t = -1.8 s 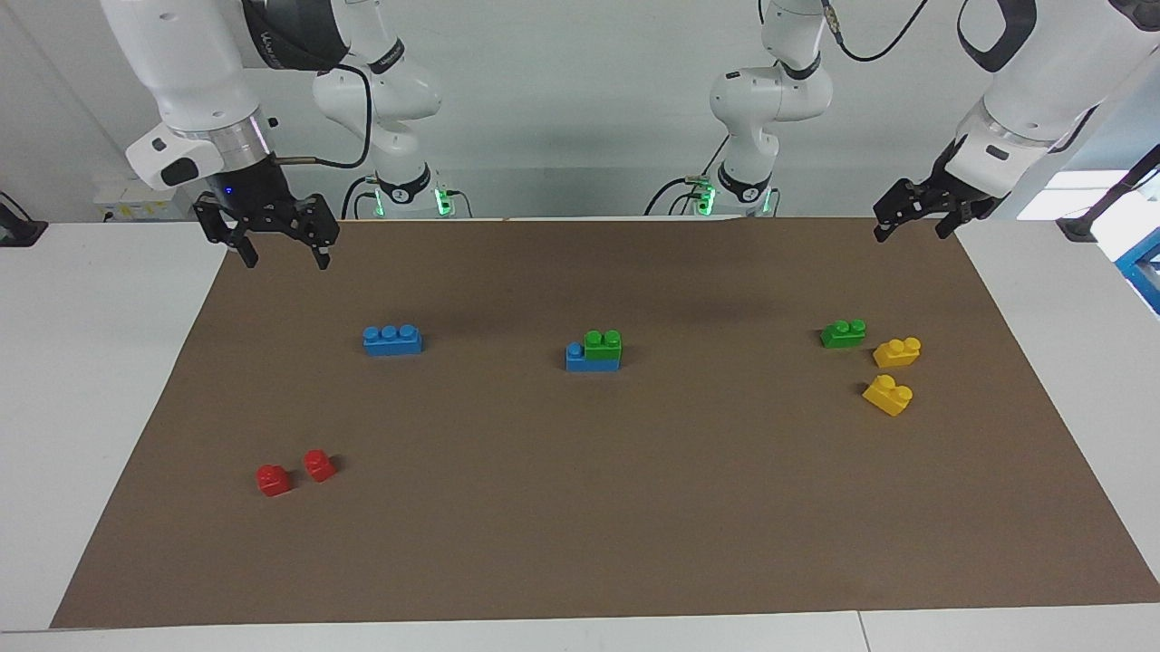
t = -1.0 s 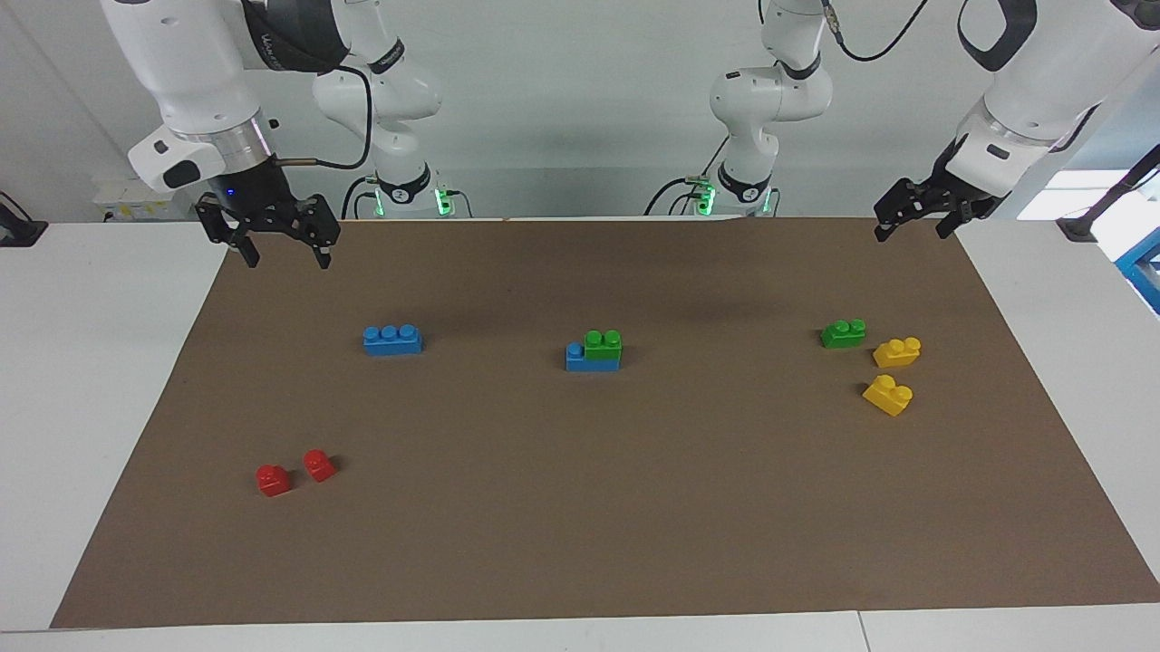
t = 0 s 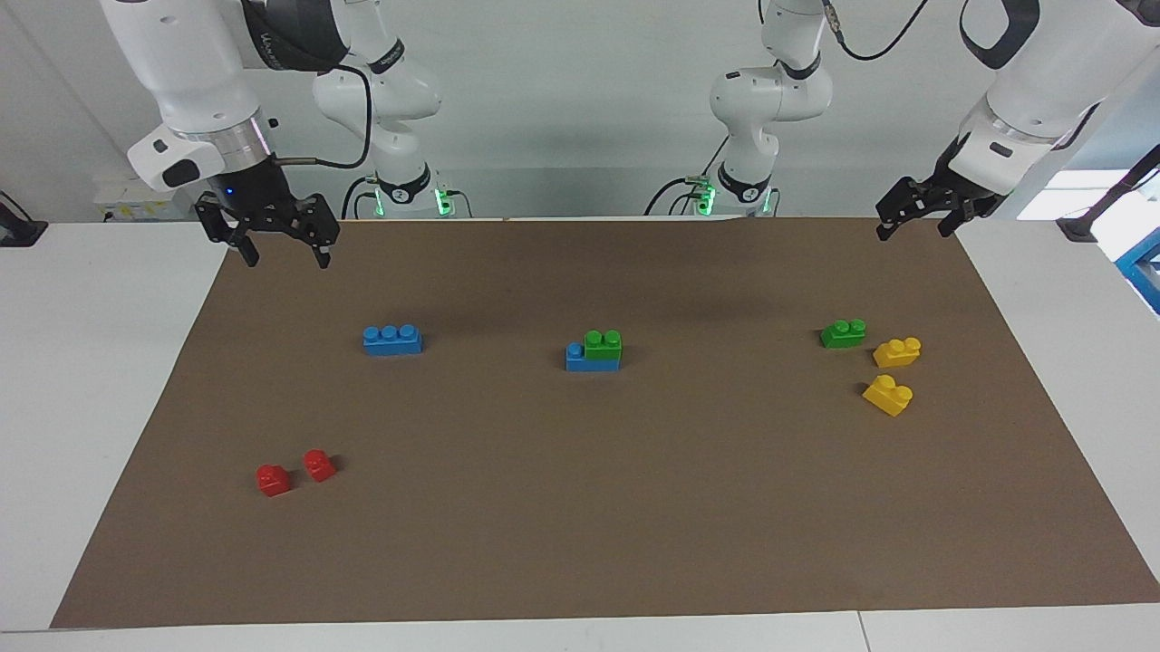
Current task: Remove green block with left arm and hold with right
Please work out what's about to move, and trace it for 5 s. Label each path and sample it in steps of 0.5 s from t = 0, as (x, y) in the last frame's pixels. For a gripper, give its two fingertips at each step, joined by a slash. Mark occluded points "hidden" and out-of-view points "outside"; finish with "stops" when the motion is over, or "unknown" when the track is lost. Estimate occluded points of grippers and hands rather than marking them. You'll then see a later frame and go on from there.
robot's left gripper: (885, 235)/(943, 231) (880, 240)/(933, 228) (826, 247)/(869, 221) (763, 260)/(772, 217) (723, 273)/(707, 231) (695, 291)/(675, 251) (661, 319)/(641, 279) (638, 333)/(621, 295) (630, 345)/(613, 307) (620, 355)/(603, 317) (617, 357)/(601, 320)
robot's right gripper: (256, 262)/(323, 263) (255, 261)/(320, 264) (295, 254)/(346, 270) (400, 250)/(418, 284) (471, 279)/(477, 321) (507, 299)/(509, 340) (537, 312)/(540, 354) (553, 328)/(555, 369) (566, 337)/(568, 378) (572, 342)/(574, 382) (584, 346)/(585, 388)

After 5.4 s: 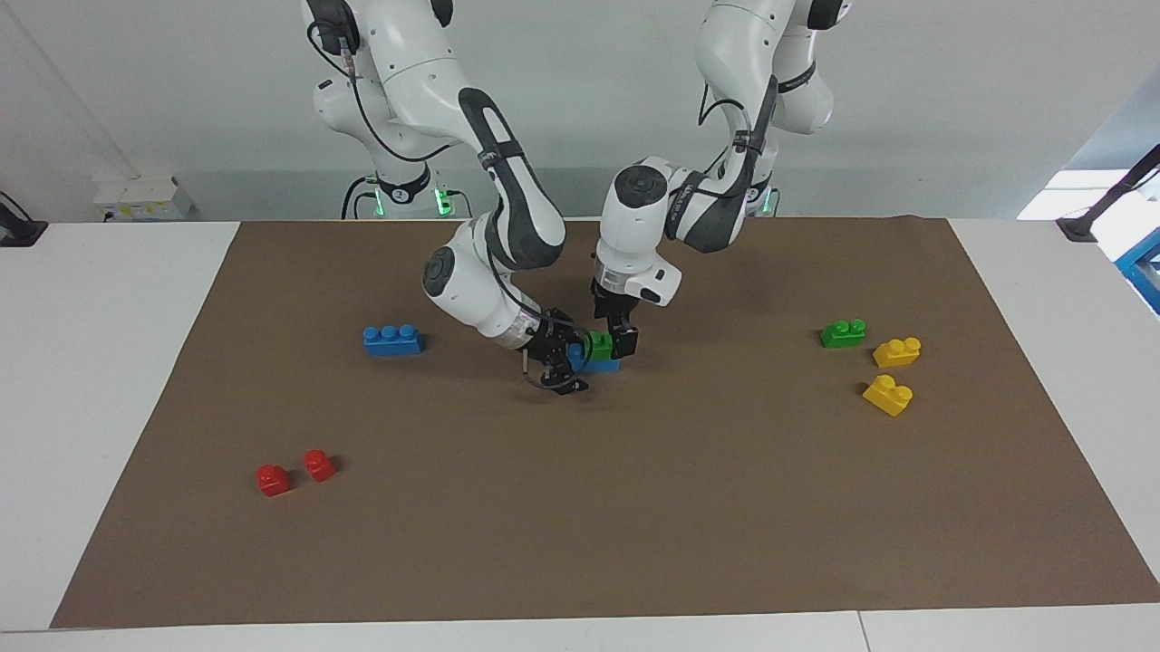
green block: (604, 344) (604, 346) (605, 351) (605, 351) (605, 349) (604, 343) (633, 313) (704, 320) (784, 331) (798, 335) (804, 347)
long blue block: (593, 359) (593, 359) (596, 366) (596, 366) (596, 366) (595, 368) (593, 371) (519, 379) (424, 387) (396, 397) (388, 400)
robot's left gripper: (616, 358)/(599, 321) (615, 360)/(598, 323) (615, 362)/(598, 325) (614, 363)/(603, 338) (613, 361)/(607, 347) (615, 353)/(608, 339) (648, 321)/(641, 306) (709, 335)/(704, 319) (794, 345)/(795, 329) (807, 348)/(812, 334) (809, 360)/(815, 348)
robot's right gripper: (584, 349)/(585, 387) (583, 352)/(583, 385) (587, 362)/(587, 378) (586, 362)/(587, 378) (586, 362)/(586, 378) (585, 364)/(585, 380) (582, 368)/(582, 384) (501, 369)/(499, 387) (415, 383)/(411, 401) (390, 393)/(386, 411) (384, 394)/(380, 412)

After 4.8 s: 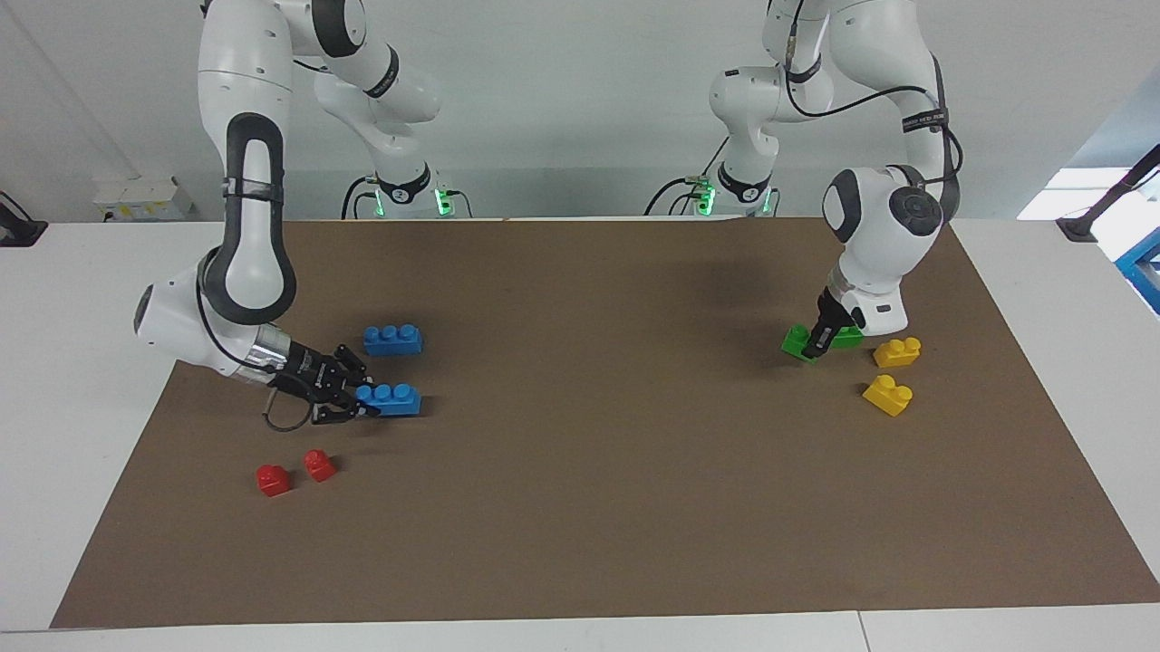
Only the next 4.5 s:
green block: (801, 342) (809, 356) (810, 364) stops
robot's left gripper: (808, 356)/(814, 343) (819, 370)/(823, 357) (820, 377)/(823, 363) (817, 379)/(822, 366) (818, 386)/(831, 356) (851, 373)/(865, 337) (864, 337)/(879, 303) (861, 273)/(899, 254) (883, 242)/(941, 237) (891, 233)/(950, 229)
robot's right gripper: (383, 395)/(379, 413) (383, 396)/(380, 413) (384, 396)/(380, 414) (384, 382)/(375, 421) (368, 357)/(358, 401) (331, 319)/(322, 364) (310, 275)/(329, 308) (271, 249)/(326, 257) (249, 237)/(314, 239) (243, 237)/(309, 240)

